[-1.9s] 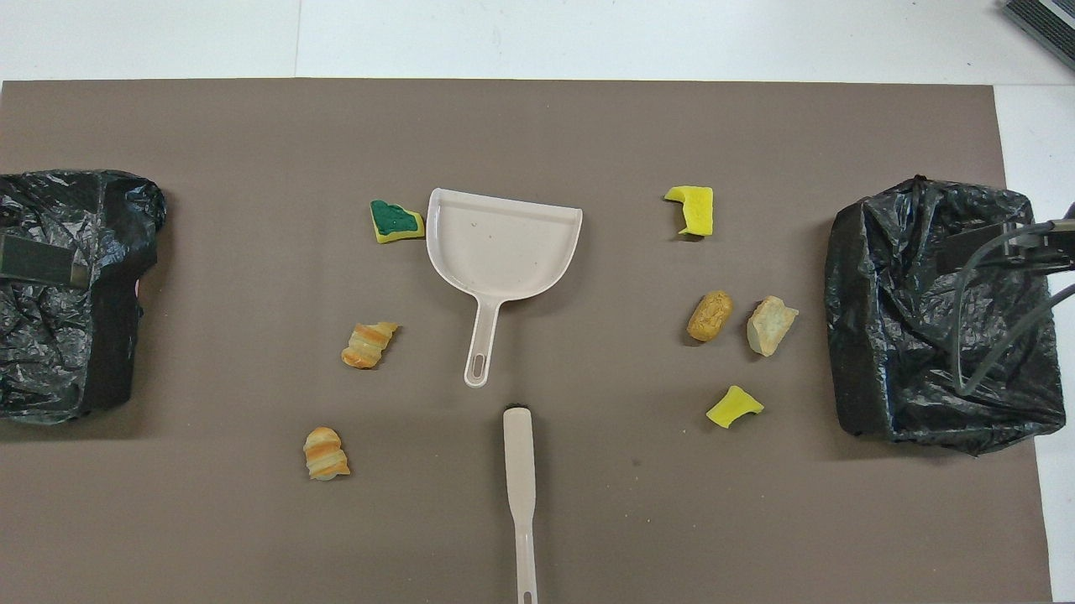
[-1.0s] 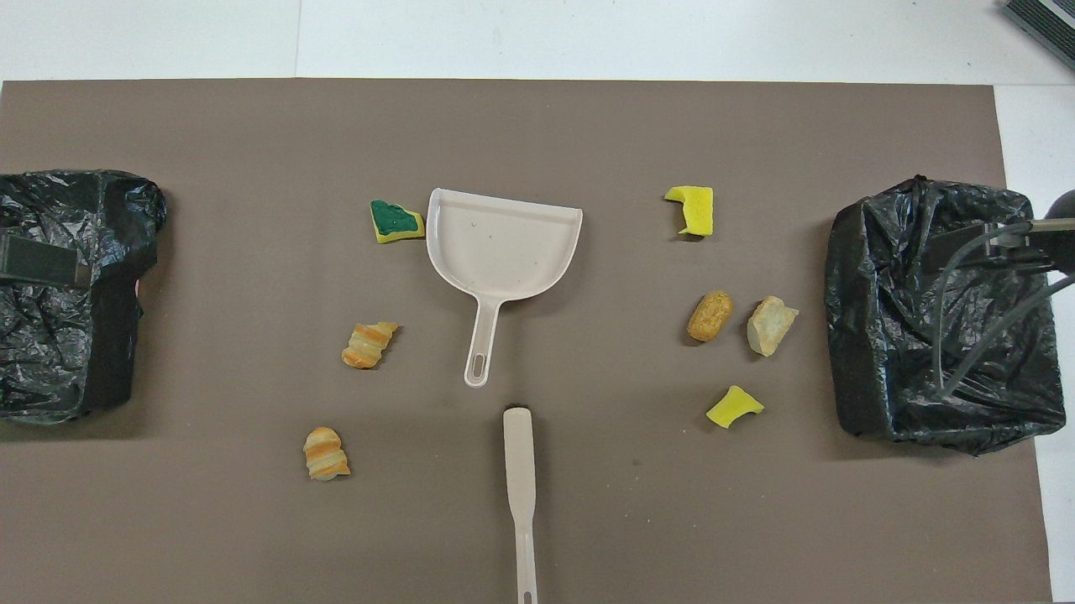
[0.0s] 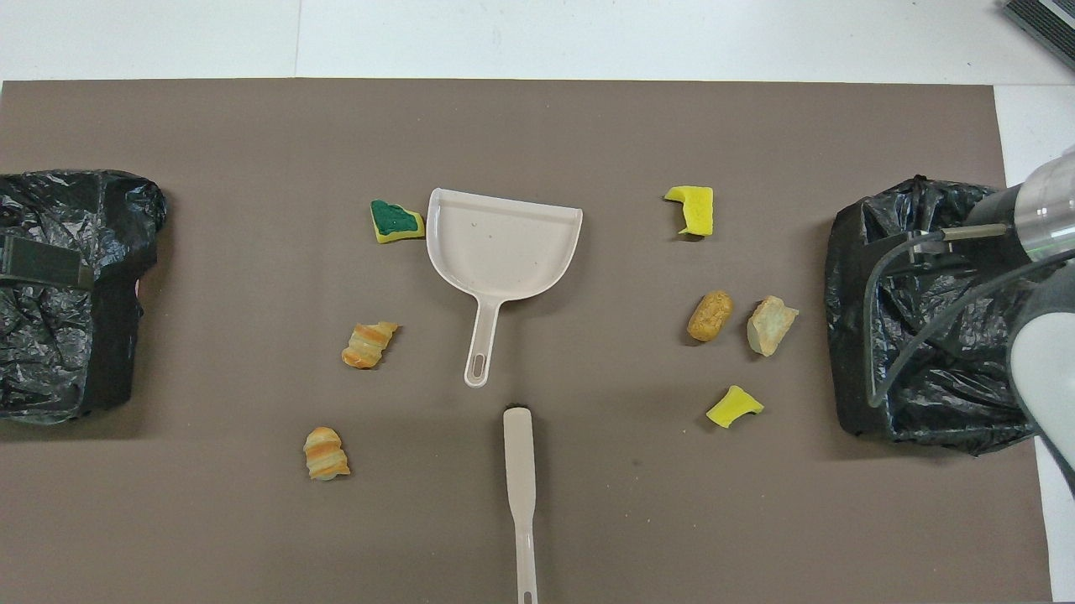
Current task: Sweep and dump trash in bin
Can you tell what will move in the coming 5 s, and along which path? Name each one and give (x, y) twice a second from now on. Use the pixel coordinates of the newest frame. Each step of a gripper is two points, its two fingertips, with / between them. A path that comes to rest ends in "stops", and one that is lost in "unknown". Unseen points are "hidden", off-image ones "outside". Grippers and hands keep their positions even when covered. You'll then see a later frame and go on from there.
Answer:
green and yellow sponge piece: (396, 221) (396, 221) (396, 221) (396, 221) (396, 221) (396, 221) (396, 221) (396, 221) (395, 222) (370, 223) (370, 223)
robot's left gripper: (88, 283)/outside (118, 297)/(20, 295) (171, 332)/(78, 329) (235, 352)/(148, 344) (294, 391)/(211, 383) (313, 424)/(232, 416) (342, 455)/(262, 445) (367, 476)/(287, 465) (401, 497)/(322, 489) (415, 510)/(337, 502) (446, 530)/(369, 523)
robot's right gripper: (960, 264)/(870, 268) (883, 276)/(796, 274) (759, 291)/(676, 282) (639, 318)/(563, 307) (582, 336)/(512, 330) (538, 355)/(474, 352) (524, 361)/(468, 359) (518, 359)/(470, 358) (506, 353)/(481, 355) (518, 334)/(497, 339) (523, 319)/(494, 327)

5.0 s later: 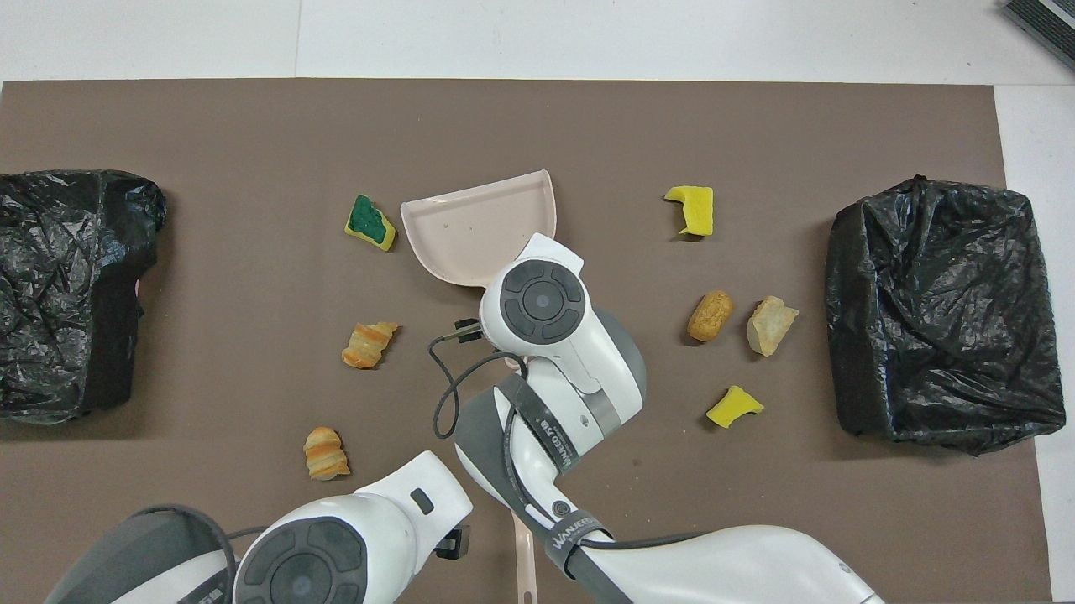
beige dustpan: (489, 242) (494, 237) (502, 230) (529, 251) (563, 279) (588, 291) (590, 294) (592, 296) (593, 298) (591, 304) (585, 317)
beige hand brush: (521, 505) (521, 505) (521, 505) (521, 505) (521, 505) (521, 505) (521, 505) (521, 505) (521, 506) (435, 484) (348, 480)
robot's left gripper: (445, 529)/(369, 522) (469, 547)/(394, 542) (495, 565)/(422, 563) (520, 571)/(449, 571) (553, 570)/(486, 572) (550, 566)/(499, 567) (548, 567)/(500, 566) (533, 566)/(515, 565) (525, 571)/(507, 570) (445, 529)/(424, 534) (355, 530)/(334, 538)
robot's right gripper: (523, 320)/(495, 328) (524, 310)/(505, 317) (574, 285)/(556, 296) (628, 300)/(612, 315) (657, 313)/(647, 331) (684, 308)/(677, 328) (685, 309)/(678, 328) (687, 311)/(681, 331) (687, 312)/(682, 331) (686, 313)/(681, 333) (674, 311)/(673, 332)

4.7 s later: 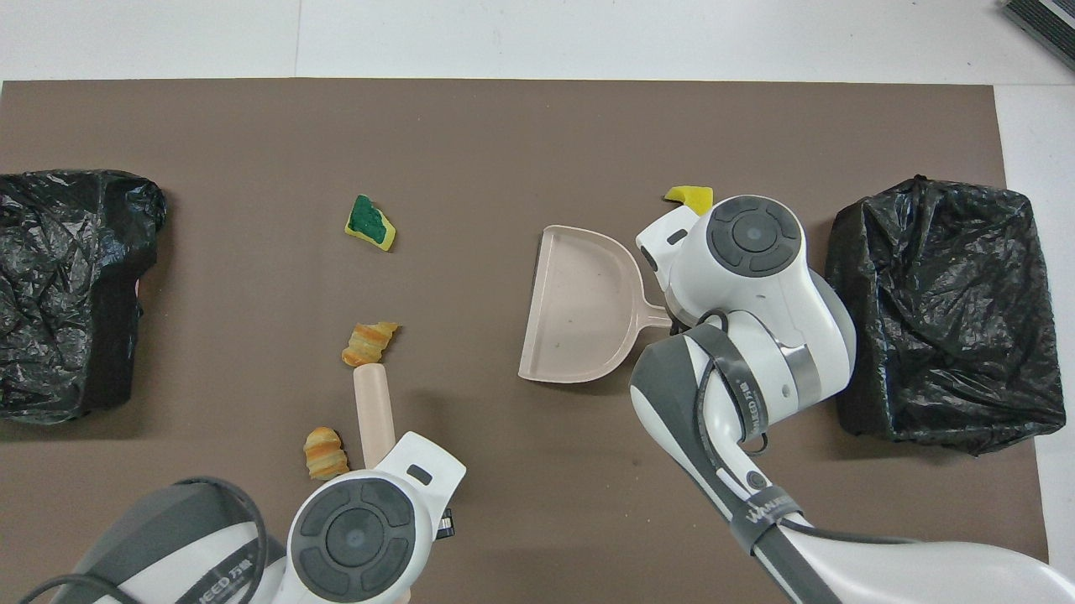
beige dustpan: (590, 307) (582, 323) (571, 346) (566, 360) (564, 360) stops
beige hand brush: (383, 470) (326, 486) (284, 504) (316, 491) (355, 456) (390, 435) (430, 423) (396, 353) (319, 267) (304, 245) (333, 270)
green and yellow sponge piece: (370, 223) (370, 223) (370, 223) (370, 223) (370, 223) (370, 223) (370, 223) (370, 223) (370, 223) (370, 223) (392, 246)
tapered croissant piece: (370, 344) (370, 344) (370, 344) (370, 344) (370, 344) (397, 326) (421, 311) stops
stubby croissant piece: (326, 453) (326, 453) (326, 453) (334, 445) (367, 415) (411, 391) (456, 377) (475, 371) stops
robot's left gripper: (410, 533)/(390, 538) (330, 532)/(310, 541) (315, 553)/(296, 564) (361, 530)/(345, 541) (401, 484)/(386, 494) (456, 484)/(438, 488) (466, 468)/(448, 467) (383, 381)/(365, 377) (298, 313)/(281, 307) (291, 288)/(276, 280) (308, 310)/(294, 302)
robot's right gripper: (686, 310)/(683, 331) (670, 318)/(669, 339) (666, 332)/(668, 353) (663, 338)/(666, 360) (659, 339)/(661, 360) (649, 343)/(652, 364) stops

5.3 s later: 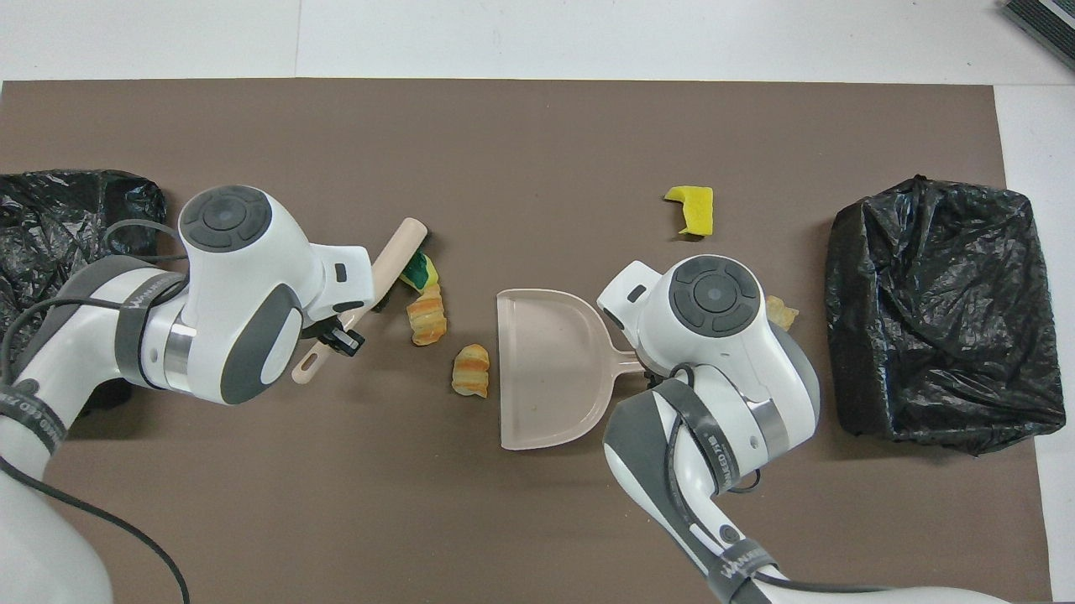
beige dustpan: (559, 366) (559, 366) (559, 366) (559, 366) (559, 366) (561, 370) (564, 374) (561, 376) (562, 375) (567, 371) (652, 322)
beige hand brush: (361, 297) (431, 351) (470, 373) (485, 381) (474, 391) (449, 440) (488, 489) (513, 478) (524, 476) (530, 479) (500, 530)
green and yellow sponge piece: (415, 272) (480, 315) (518, 329) (539, 339) (543, 339) (543, 341) (548, 346) (551, 335) (550, 332) (553, 325) (629, 272)
tapered croissant piece: (427, 315) (470, 353) (507, 373) (524, 379) (524, 379) (521, 382) (529, 388) (548, 374) (553, 370) (562, 363) (639, 316)
stubby croissant piece: (470, 371) (485, 388) (503, 414) (506, 421) (505, 421) (505, 422) (512, 426) (533, 421) (540, 419) (550, 415) (624, 377)
robot's left gripper: (346, 345)/(332, 336) (437, 406)/(422, 400) (488, 428)/(472, 425) (497, 424)/(480, 424) (475, 455)/(457, 459) (476, 524)/(458, 530) (520, 531)/(503, 537) (558, 524)/(541, 529) (558, 526)/(540, 530) (519, 568)/(498, 570) (524, 601)/outside
robot's right gripper: (654, 350)/(656, 371) (654, 350)/(656, 371) (655, 350)/(656, 372) (656, 350)/(657, 371) (656, 350)/(657, 371) (663, 347)/(666, 368) (660, 350)/(663, 372) (657, 352)/(661, 373) (659, 350)/(662, 371) (686, 332)/(689, 354) (758, 288)/(763, 311)

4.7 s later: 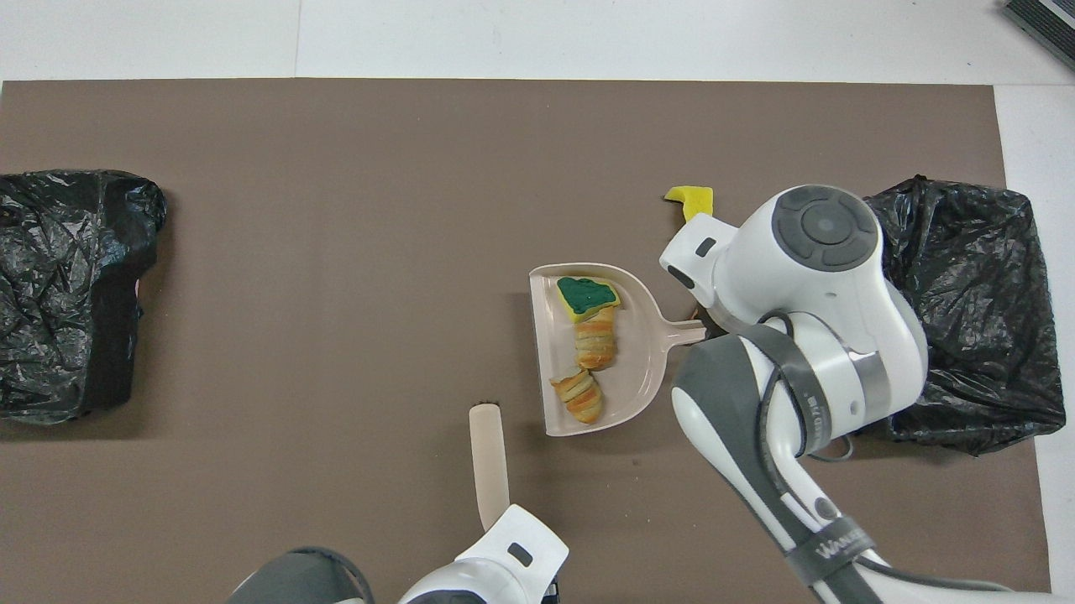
beige dustpan: (603, 346) (683, 307) (719, 309) (843, 330) (1009, 335) (1073, 319) stops
beige hand brush: (497, 512) (502, 542) (506, 547) stops
green and yellow sponge piece: (586, 297) (656, 257) (690, 258) (805, 278) (963, 286) (1031, 271) (1036, 277) (1041, 285) (1046, 285) (1065, 284) (1043, 294)
tapered croissant piece: (595, 339) (666, 302) (702, 304) (820, 324) (976, 331) (1032, 316) (989, 319) (944, 323) stops
stubby croissant piece: (578, 396) (652, 364) (690, 368) (813, 389) (967, 395) (1009, 375) (973, 380) (937, 387) stops
robot's left gripper: (517, 587)/(496, 589) outside outside outside outside outside (533, 573)/(461, 577) (456, 496)/(377, 498) (401, 437)/(321, 449) (297, 384)/(213, 396) (189, 317)/(99, 318)
robot's right gripper: (708, 318)/(712, 340) (792, 275)/(798, 299) (909, 279)/(918, 304) (1050, 298)/(1062, 323) outside outside outside outside outside outside outside

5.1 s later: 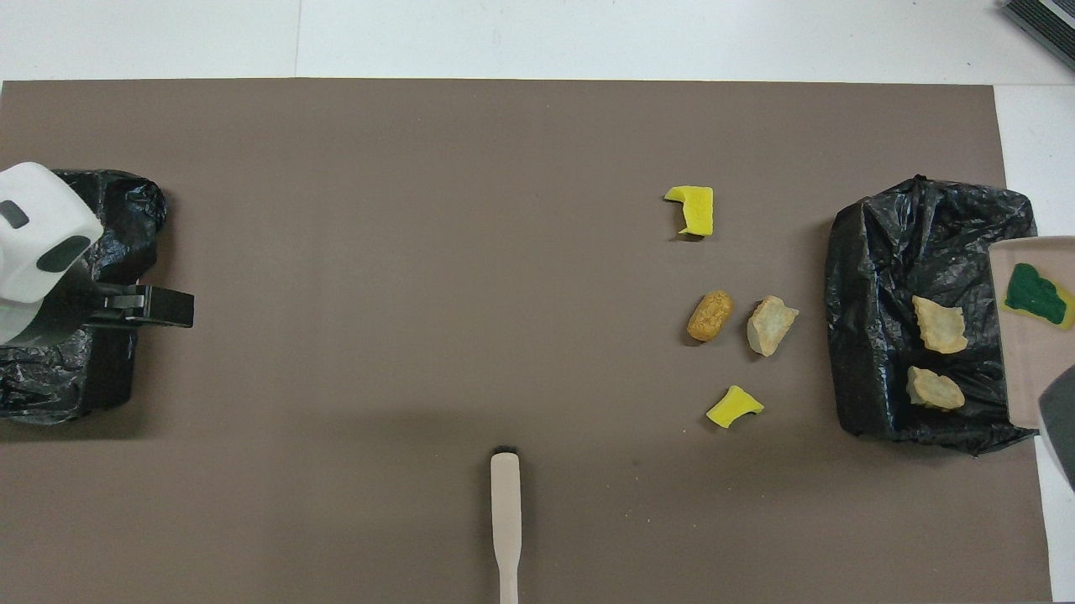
beige dustpan: (1073, 327) (1073, 327) (1073, 328) (1073, 334) (1003, 326) (919, 311) (777, 285) (660, 271) (566, 271) (516, 268) (512, 260)
green and yellow sponge piece: (1040, 295) (1033, 307) (996, 317) (977, 322) hidden hidden hidden hidden hidden (976, 322) (976, 322)
robot's left gripper: (185, 309)/(95, 309) (178, 270)/(86, 269) (175, 267)/(82, 265) (157, 273)/(64, 269) (137, 277)/(44, 271) stops
robot's right gripper: outside outside outside outside outside (1026, 366)/(1005, 386) (847, 363)/(823, 376) (684, 350)/(660, 356) (574, 347)/(552, 349) (532, 337)/(506, 337) (557, 342)/(491, 344)

